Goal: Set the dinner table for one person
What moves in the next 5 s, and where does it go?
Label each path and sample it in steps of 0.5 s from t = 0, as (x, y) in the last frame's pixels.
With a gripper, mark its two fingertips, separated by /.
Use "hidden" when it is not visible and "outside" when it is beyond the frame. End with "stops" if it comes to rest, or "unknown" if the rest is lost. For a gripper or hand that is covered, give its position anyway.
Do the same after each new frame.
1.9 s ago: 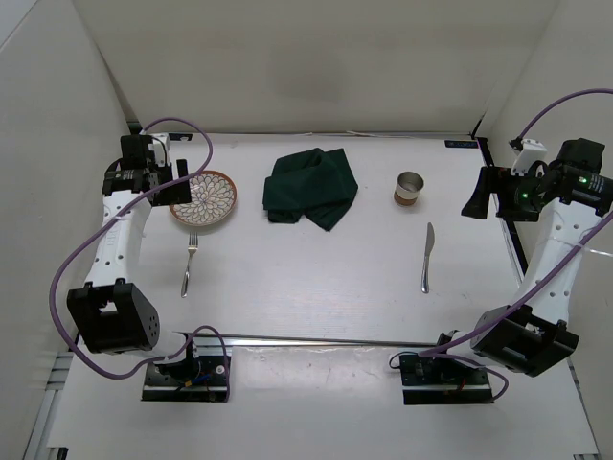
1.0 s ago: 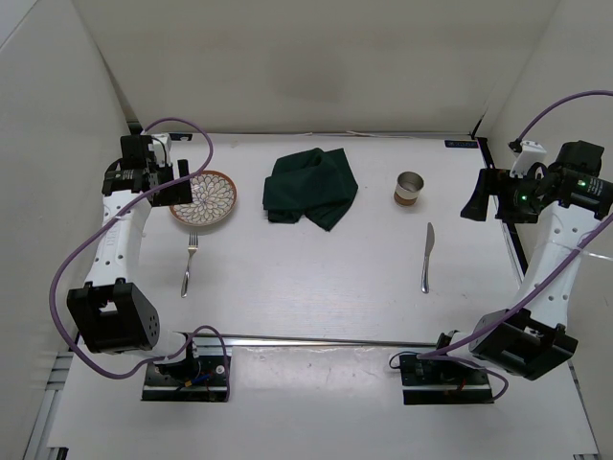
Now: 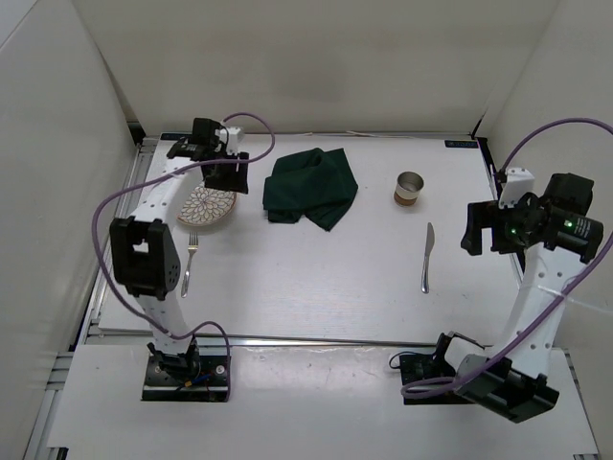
dark green placemat: (311, 187) (311, 187) (311, 187) (311, 187) (310, 187) (309, 195) (309, 212) (309, 222) (309, 222) (314, 226) (317, 229)
robot's left gripper: (227, 189)/(247, 191) (255, 197)/(269, 194) (261, 201)/(274, 197) (269, 203)/(269, 203) (265, 186)/(265, 186) (274, 214)/(274, 214) (284, 250)/(292, 251) (266, 244)/(292, 249) (271, 243)/(295, 253) (273, 246)/(296, 260) (270, 255)/(292, 271)
robot's right gripper: (463, 243)/(501, 238) (478, 244)/(521, 238) (489, 224)/(535, 220) (486, 221)/(531, 220) (471, 225)/(511, 218) (463, 221)/(501, 212) (454, 217)/(492, 205) (441, 216)/(476, 201) (395, 184)/(395, 184) (347, 178)/(347, 178) (344, 201)/(344, 201)

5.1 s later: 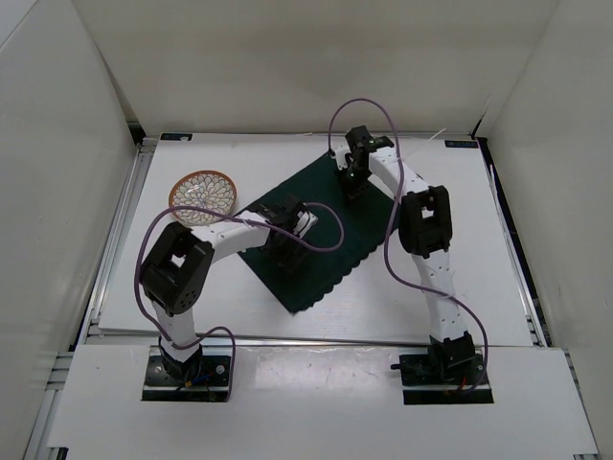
robot's left gripper: (268, 256)/(290, 272) (249, 251)/(273, 265) (229, 236)/(254, 247) (232, 232)/(256, 244) (238, 229)/(260, 240) (236, 234)/(259, 245) (236, 230)/(259, 241) (231, 217)/(258, 228) (112, 195)/(143, 188) (147, 212)/(165, 198) (172, 207)/(191, 195)
robot's right gripper: (347, 206)/(347, 206) (359, 223)/(359, 223) (373, 238)/(373, 238) (369, 234)/(369, 234) (372, 238)/(372, 238) (371, 232)/(371, 232) (371, 232)/(371, 232) (372, 233)/(376, 230) (418, 166)/(450, 149) (465, 198)/(507, 185) (465, 198)/(508, 186)

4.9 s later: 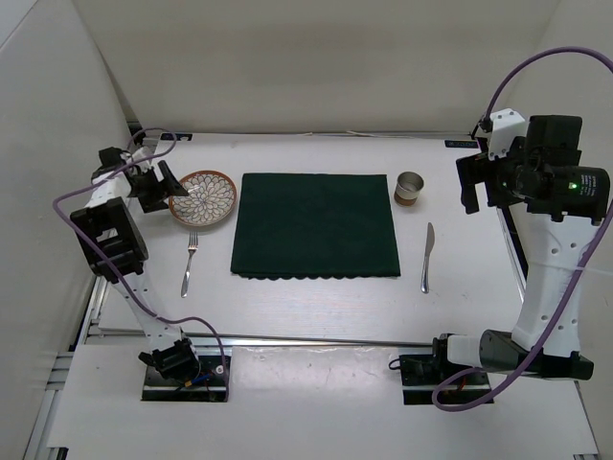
floral patterned plate: (203, 198) (203, 198) (208, 192) (226, 197) (271, 205) (311, 211) (317, 208) (319, 219) (319, 219) (318, 215) (316, 213)
robot's left gripper: (168, 206)/(187, 194) (168, 210)/(187, 197) (182, 198)/(183, 198) (171, 203)/(172, 203) (197, 171)/(197, 171) (285, 204)/(286, 204) (292, 200)/(292, 200) (294, 212)/(294, 212) (295, 212)/(295, 211) (295, 208)/(296, 208) (289, 206)/(290, 205)
robot's right gripper: (464, 199)/(507, 187) (471, 193)/(516, 182) (472, 194)/(518, 182) (476, 201)/(522, 191) (475, 209)/(521, 200) (482, 203)/(530, 194) stops

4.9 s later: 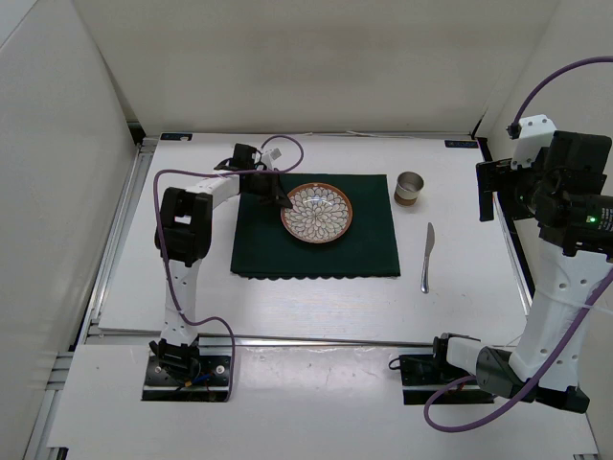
metal cup: (408, 189) (408, 189) (408, 189) (408, 189) (408, 189) (408, 189) (407, 190) (391, 175) (375, 176) (368, 177) (368, 177)
robot's left gripper: (291, 206)/(291, 206) (280, 201)/(299, 197) (216, 155)/(245, 159) (154, 191)/(187, 193) (132, 186)/(166, 188) (124, 185)/(158, 186) (117, 187)/(152, 187) (119, 188)/(153, 187) (118, 190)/(153, 189) stops
robot's right gripper: (483, 203)/(532, 195) (479, 202)/(526, 194) (440, 197)/(467, 188) (404, 181)/(423, 170) (393, 174)/(409, 164) (391, 186)/(404, 178) (394, 194)/(399, 191) (388, 176)/(388, 176) (357, 185)/(357, 185) (362, 180)/(362, 180) (353, 189)/(366, 175)

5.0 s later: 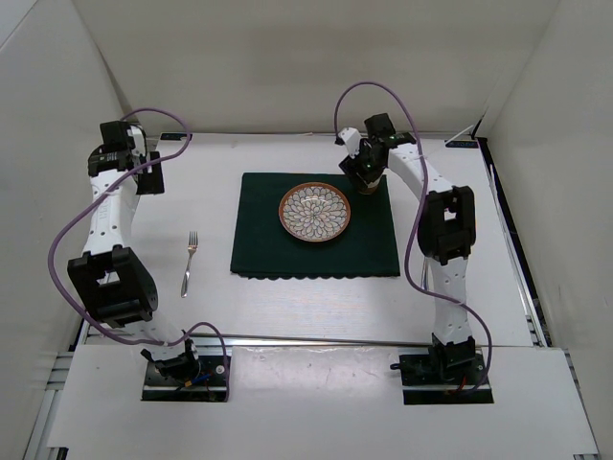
robot's left gripper: (119, 194)/(153, 192) (130, 220)/(163, 215) (126, 248)/(158, 234) (128, 242)/(160, 230) (114, 229)/(148, 218) (99, 222)/(132, 209) (91, 224)/(124, 209) (90, 225)/(123, 210) (87, 223)/(121, 207) stops
robot's right gripper: (354, 189)/(366, 176) (353, 159)/(378, 141) (417, 240)/(450, 243) (414, 257)/(443, 262) (412, 255)/(436, 261) (414, 262)/(439, 266) (423, 266)/(445, 269) (431, 265)/(435, 265) stops

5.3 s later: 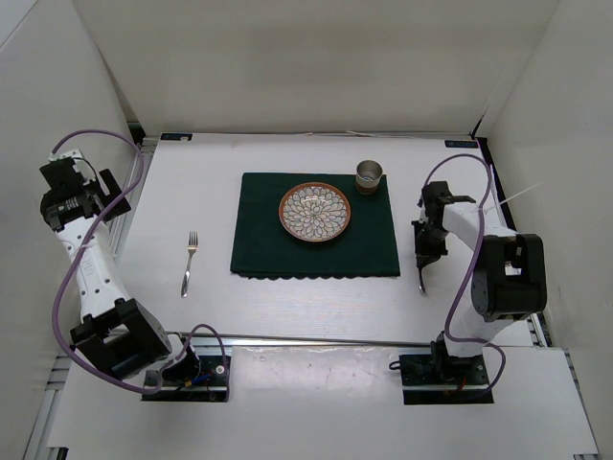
silver knife: (419, 257) (396, 243) (376, 236) (370, 239) stops
silver fork: (190, 264) (190, 264) (190, 264) (190, 264) (190, 264) (190, 264) (190, 264) (190, 264) (187, 264) (183, 264) (176, 264)
robot's left gripper: (85, 222)/(119, 207) (83, 220)/(118, 205) (82, 221)/(117, 206) (80, 221)/(116, 206) (79, 222)/(115, 208) (79, 223)/(116, 209) (114, 227)/(147, 214) (167, 259)/(193, 242) (178, 265)/(202, 254) (177, 266)/(181, 265) (178, 252)/(178, 252)
robot's right gripper: (420, 265)/(423, 265) (396, 251)/(398, 251) (373, 241)/(375, 242) (369, 247)/(371, 248) (369, 241)/(371, 241) (367, 240)/(373, 241) (367, 222)/(378, 222) (423, 227)/(444, 219) (479, 200)/(508, 192) (490, 175)/(521, 167) (495, 163)/(527, 155)

